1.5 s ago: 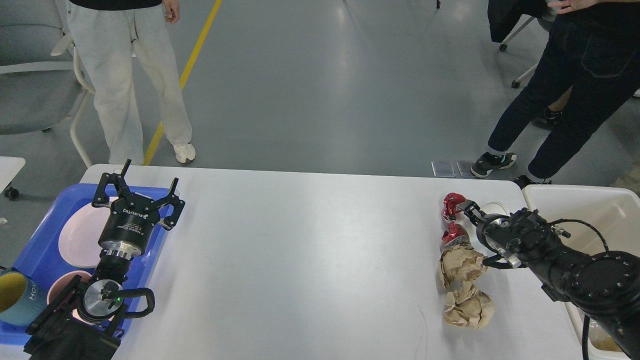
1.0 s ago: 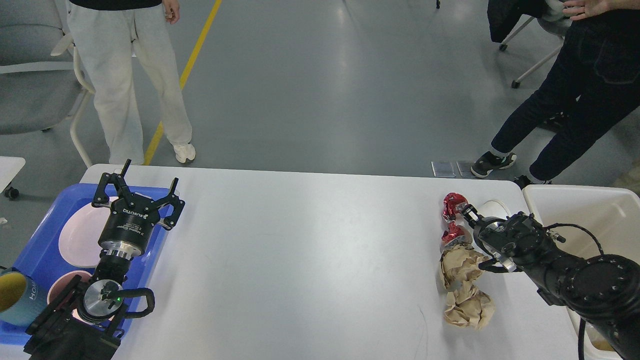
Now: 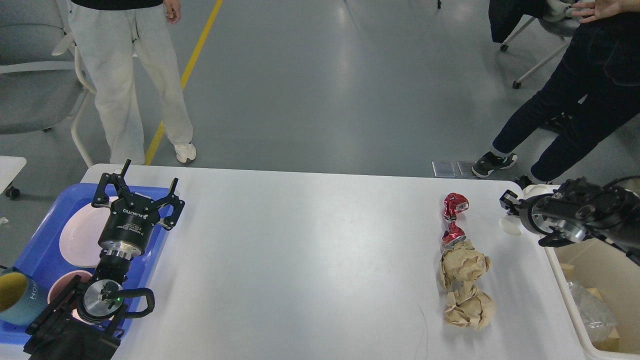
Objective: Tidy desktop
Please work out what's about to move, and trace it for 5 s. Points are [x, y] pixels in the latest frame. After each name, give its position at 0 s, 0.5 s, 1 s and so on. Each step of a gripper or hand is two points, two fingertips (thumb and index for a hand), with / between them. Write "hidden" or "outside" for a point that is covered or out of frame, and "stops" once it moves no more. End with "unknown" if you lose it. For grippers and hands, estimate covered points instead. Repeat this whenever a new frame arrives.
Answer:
white paper cup: [525, 209] [572, 212] [619, 215] hidden [618, 301] [621, 303] [593, 321] [587, 321] stops
hand on the right: [582, 1]/[571, 6] [584, 1]/[573, 5] [585, 1]/[574, 4] [585, 1]/[574, 4] outside outside outside outside outside outside [613, 1]/[606, 3]
robot's right gripper: [521, 215]/[521, 215] [578, 198]/[578, 198] [604, 202]/[604, 202] outside [617, 306]/[617, 306] [601, 301]/outside [601, 305]/outside [602, 278]/outside [586, 229]/outside [537, 220]/[602, 211] [501, 164]/[556, 162]

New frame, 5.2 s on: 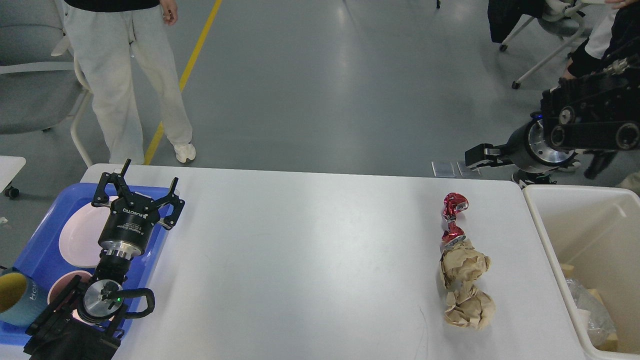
crushed red can: [454, 220] [454, 220] [453, 220] [451, 221] [448, 224] [448, 217] [494, 207] [559, 211] [627, 253] [631, 298] [617, 299]
robot's right gripper: [473, 165]/[520, 165] [445, 201]/[484, 197] [438, 222]/[475, 218] [440, 225]/[456, 224] [448, 228]/[448, 228] [450, 221]/[450, 221] [490, 193]/[490, 193] [536, 206]/[536, 206] outside outside [618, 306]/[618, 306]

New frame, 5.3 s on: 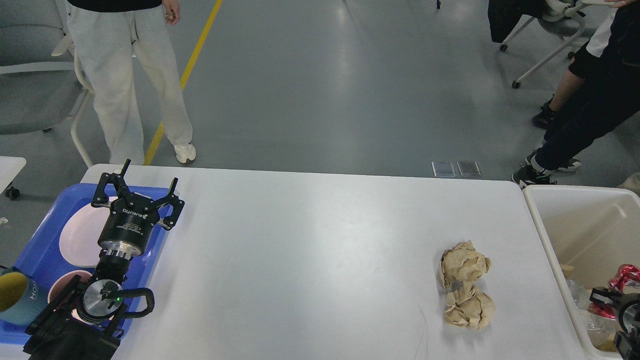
crushed red can: [615, 295] [582, 302] stops
crumpled brown paper: [468, 305] [468, 305] [468, 305] [468, 305] [468, 305] [468, 305] [467, 307] [470, 324] [479, 333] [493, 323] [566, 284]
robot's right gripper: [602, 290]/outside [603, 293]/outside [619, 274]/outside [568, 231]/[633, 226] [533, 230]/[597, 224] [495, 263]/[545, 260] [449, 301]/[490, 300] [456, 311]/[465, 311] [464, 316]/[464, 316] [466, 310]/[466, 310] [535, 272]/[535, 272]

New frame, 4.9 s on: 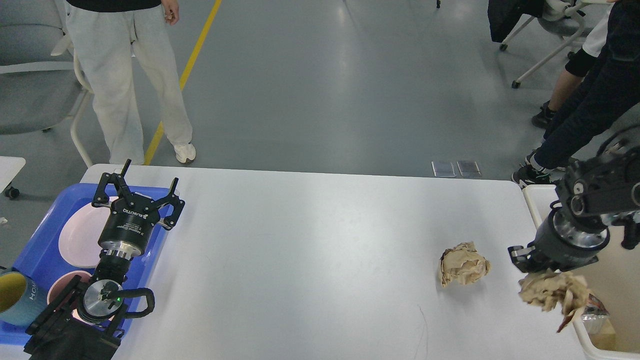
crumpled brown paper: [555, 293] [603, 254] hidden [634, 308] [616, 317] [604, 329] [600, 331] stops
robot's right gripper: [518, 285]/[518, 285] [579, 229]/[579, 229] outside outside [626, 294]/[626, 294] [614, 273]/outside [619, 275]/outside [604, 246]/outside [553, 217]/[617, 208] [522, 194]/[584, 185] [463, 239]/[508, 242]

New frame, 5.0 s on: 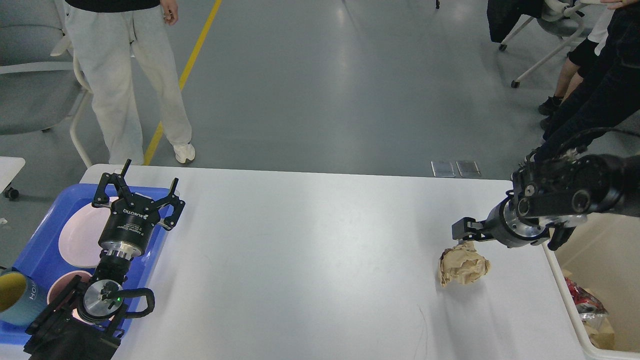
crumpled brown paper: [464, 263] [462, 268] [465, 268] [480, 261] [551, 241] [619, 260] [620, 298] [606, 313] [602, 320] [607, 335] [607, 336]
hand on the left: [165, 19]/[171, 25] [166, 19]/[172, 25] [166, 19]/[172, 25] [166, 19]/[172, 24] [166, 19]/[172, 24] [162, 21]/[168, 27] [142, 27]/[148, 34] [119, 32]/[126, 39] [100, 34]/[107, 42] [91, 38]/[98, 46] [88, 38]/[96, 46]
robot's right gripper: [461, 240]/[505, 244] [446, 261]/[485, 265] [465, 269]/[465, 269] [462, 266]/[462, 266] [536, 221]/[536, 221] outside outside [611, 301]/[639, 312] [602, 297]/outside [609, 257]/[638, 294] [577, 178]/[546, 208]

